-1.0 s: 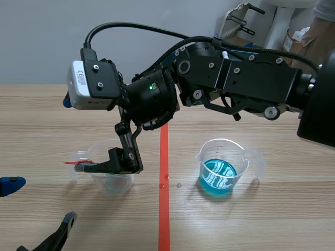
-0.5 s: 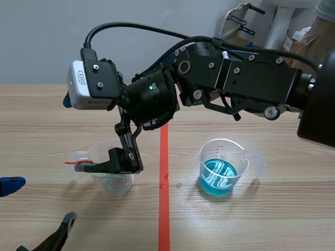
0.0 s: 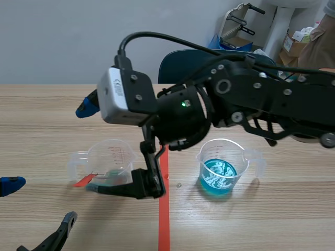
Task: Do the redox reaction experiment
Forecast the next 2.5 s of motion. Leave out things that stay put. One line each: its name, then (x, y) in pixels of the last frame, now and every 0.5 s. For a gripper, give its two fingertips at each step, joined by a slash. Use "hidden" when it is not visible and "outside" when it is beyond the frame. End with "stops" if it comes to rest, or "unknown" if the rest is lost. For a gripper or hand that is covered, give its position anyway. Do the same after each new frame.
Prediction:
robot's left gripper: (24, 200)/(69, 229) (21, 199)/(67, 225) outside/(17, 209) outside/(2, 192) outside/(9, 169) outside/(9, 170)
robot's right gripper: (86, 176)/(84, 108) (188, 108)/(211, 58) (257, 84)/(293, 55) (244, 128)/(287, 89) (247, 150)/(288, 107) (247, 152)/(288, 109)

